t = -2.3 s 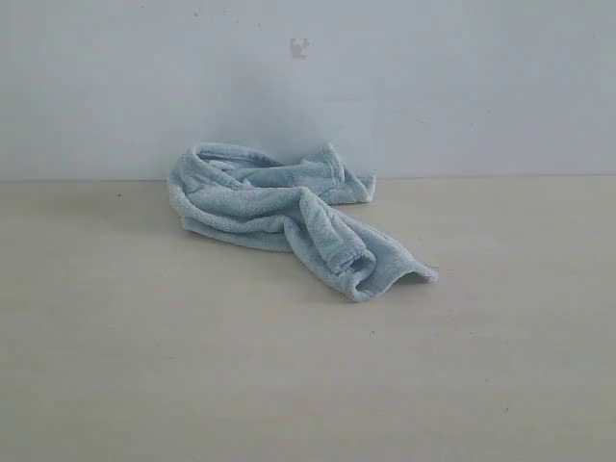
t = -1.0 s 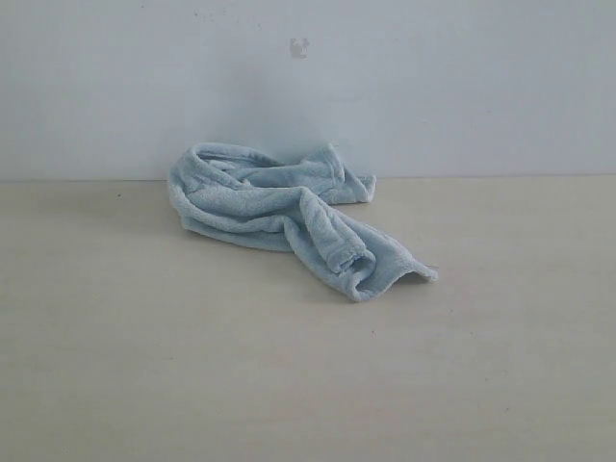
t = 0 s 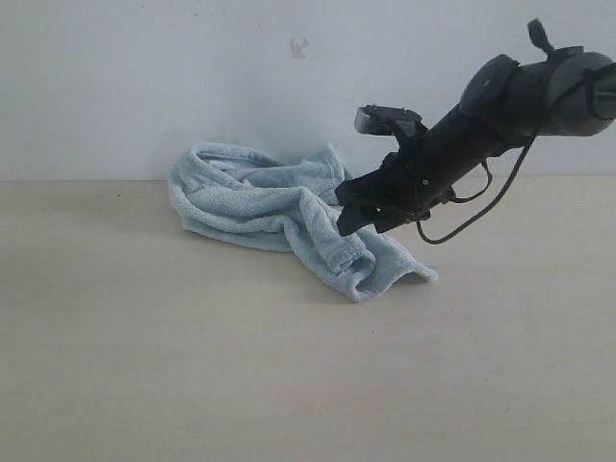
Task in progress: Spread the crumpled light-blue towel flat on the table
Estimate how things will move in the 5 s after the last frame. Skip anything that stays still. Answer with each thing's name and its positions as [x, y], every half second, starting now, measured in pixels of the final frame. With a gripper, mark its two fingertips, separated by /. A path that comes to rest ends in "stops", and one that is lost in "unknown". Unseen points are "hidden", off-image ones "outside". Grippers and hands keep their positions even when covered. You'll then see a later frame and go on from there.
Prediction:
light-blue towel: [294, 216] [294, 216] [294, 216] [295, 217] [352, 248] [413, 301] [424, 321] [423, 323] [422, 323] stops
robot's left gripper: outside outside outside outside outside outside outside outside [28, 264]/[47, 259] [181, 154]/[213, 131] [269, 169]/[297, 156]
robot's right gripper: [337, 229]/[373, 227] [332, 251]/[360, 249] [342, 251]/[343, 251] [369, 238]/[371, 238] [491, 230]/[493, 229] [606, 262]/[608, 262] [601, 319]/[604, 318] [598, 325]/[601, 324] [588, 322]/[590, 321] [575, 327]/[577, 326] [575, 338]/[577, 338]

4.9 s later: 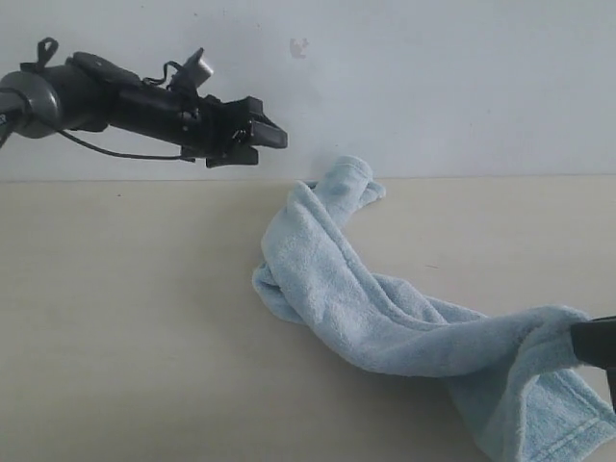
light-blue towel: [420, 327] [420, 327] [421, 326] [420, 324] [413, 319] [392, 294] [395, 308] [396, 338] [385, 350] stops
robot's left gripper: [263, 154]/[290, 138] [291, 193]/[321, 184] [277, 191]/[309, 187] [293, 201]/[296, 201] [297, 165]/[299, 165] [187, 126]/[189, 126] [64, 64]/[67, 64] outside [39, 278]/[71, 322] [58, 322]/[82, 368] [62, 350]/[80, 396]
robot's right gripper: [574, 340]/[576, 339] [575, 338]/[577, 337] [575, 335]/[577, 335] [575, 334]/[577, 333] [575, 334]/[577, 333] [577, 322]/[579, 321] outside outside outside outside outside

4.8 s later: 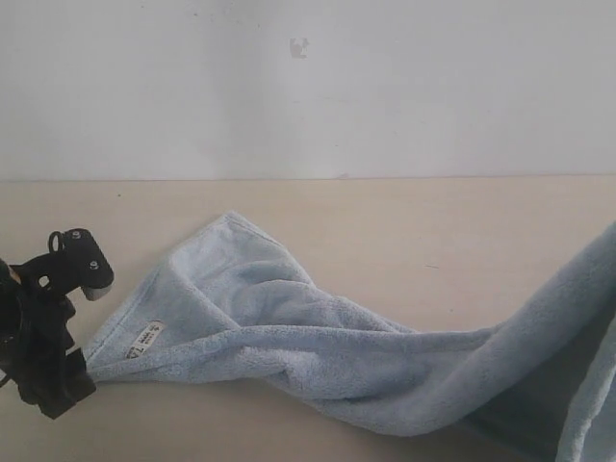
light-blue towel: [383, 354] [383, 354] [371, 358] [339, 369] [308, 380] [308, 419] [310, 364] [304, 348] stops
robot's left gripper: [67, 350]/[88, 394] [60, 354]/[78, 400] [76, 369]/[79, 374] outside outside outside outside outside/[27, 185] outside outside outside
robot's right gripper: outside outside outside outside outside outside [604, 168]/[607, 168] [512, 151]/[564, 140] [584, 165]/[584, 165] [572, 283]/[573, 283] [574, 253]/[575, 253]

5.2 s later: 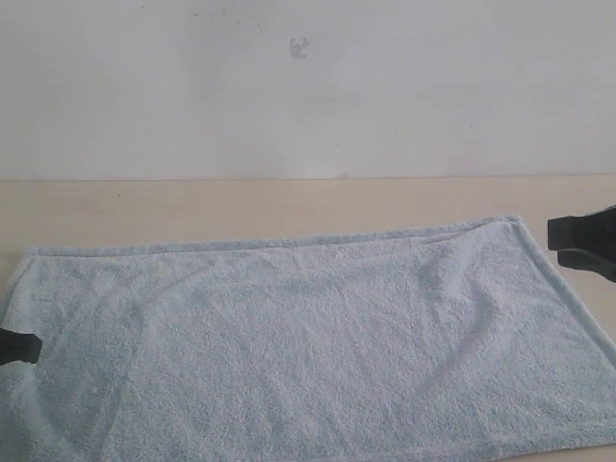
robot's left gripper: outside outside outside outside outside outside [27, 251]/[31, 251] [31, 262]/[34, 262] [42, 257]/[46, 258] [39, 245]/[42, 246] [48, 234]/[51, 235]
robot's right gripper: [562, 252]/[562, 252] [563, 249]/[563, 249] [562, 249]/[563, 249] [562, 250]/[562, 250] [533, 237]/[533, 237] [498, 224]/[499, 224] [502, 213]/[502, 213] [501, 219]/[501, 219] [499, 225]/[500, 225] [501, 229]/[501, 229] [535, 228]/[535, 228]

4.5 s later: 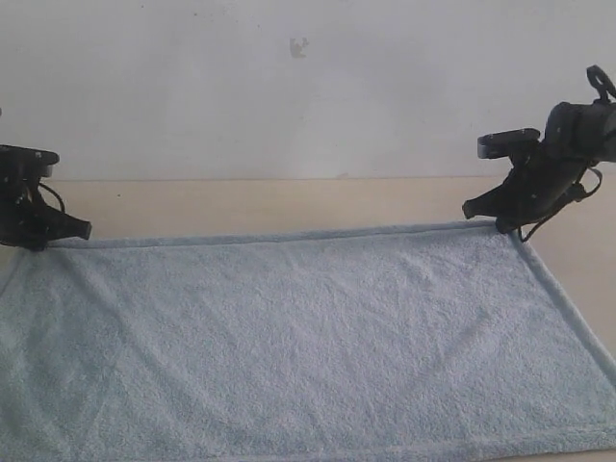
light-blue towel: [301, 345] [306, 340] [310, 336] stops
robot's left gripper: [39, 245]/[42, 246] [48, 234]/[51, 235] [58, 217]/[61, 217] [83, 225]/[86, 225] [86, 239]/[89, 239] [56, 233]/[59, 233] [21, 193]/[25, 193] outside outside outside outside
robot's right gripper: [501, 229]/[501, 229] [535, 228]/[535, 228] [542, 229]/[542, 229] [544, 231]/[544, 231] [544, 232]/[545, 232] [542, 224]/[542, 224] [549, 206]/[549, 206] [594, 262]/[594, 262] [605, 321]/[605, 321] [614, 365]/[614, 365] [612, 404]/[612, 404]

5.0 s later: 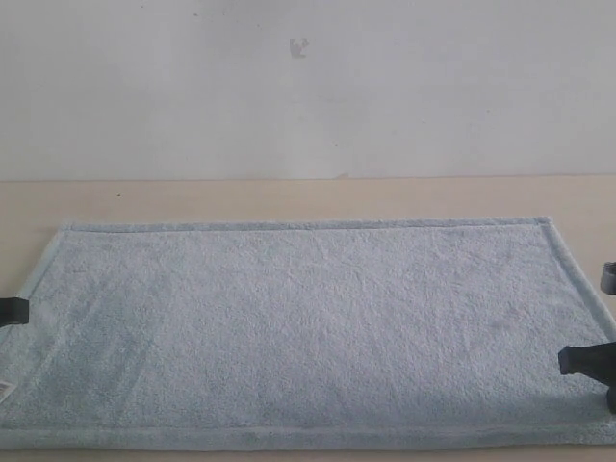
robot's right gripper: [611, 404]/[612, 404] outside [594, 327]/[595, 327] [530, 318]/[530, 318] [526, 310]/[526, 310] [526, 310]/[526, 310] [526, 310]/[526, 310] [526, 310]/[526, 310] [526, 310]/[526, 310] [526, 310]/[526, 310] [564, 221]/[564, 221]

